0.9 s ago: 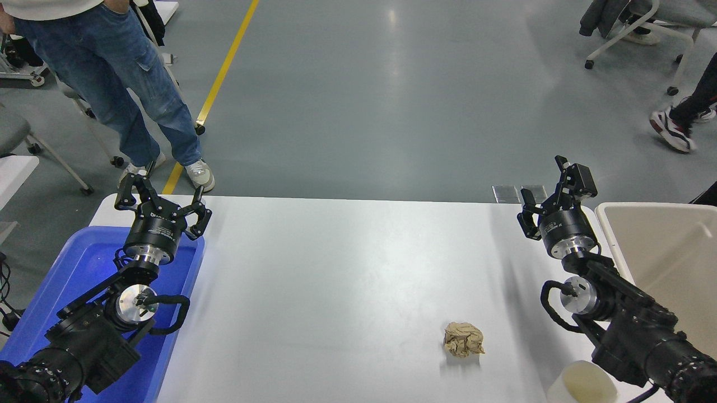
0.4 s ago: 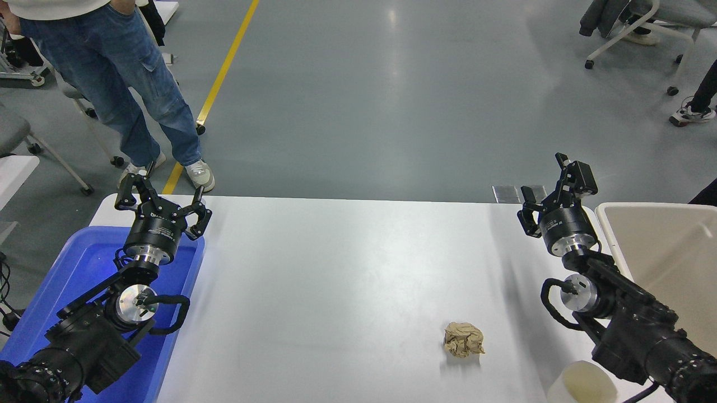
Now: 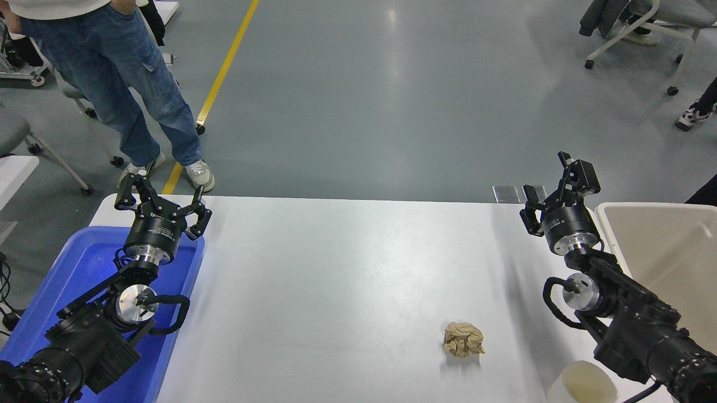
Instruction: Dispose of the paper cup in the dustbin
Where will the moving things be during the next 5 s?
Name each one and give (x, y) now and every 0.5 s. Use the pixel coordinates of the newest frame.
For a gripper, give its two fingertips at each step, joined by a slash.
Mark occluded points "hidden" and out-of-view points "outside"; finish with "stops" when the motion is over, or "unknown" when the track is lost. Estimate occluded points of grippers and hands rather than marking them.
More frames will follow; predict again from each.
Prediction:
right gripper: (527, 187)/(561, 153) (527, 187)/(562, 153) (520, 188)/(549, 150) (526, 214)/(534, 177) (536, 244)/(533, 240) (546, 285)/(542, 281) (577, 353)/(567, 349) (597, 383)/(586, 379) (594, 388)/(585, 384) (601, 383)/(593, 378) (606, 377)/(600, 372)

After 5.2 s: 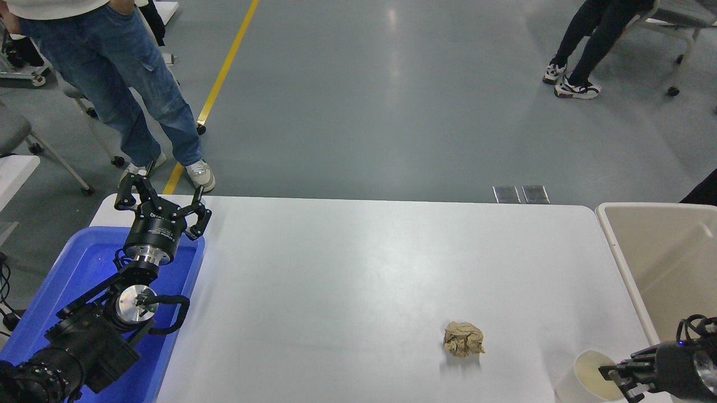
white paper cup: (589, 381) (614, 310) (615, 241) (661, 215) (707, 226) (715, 260) (714, 282) (711, 292) hidden hidden hidden
right gripper: (607, 374)/(600, 369) (636, 306)/(628, 302) (641, 240)/(634, 234) (679, 215)/(671, 210) outside outside outside (713, 302)/(707, 297) (711, 291)/(702, 281) (712, 277)/(707, 244) (642, 226)/(663, 184)

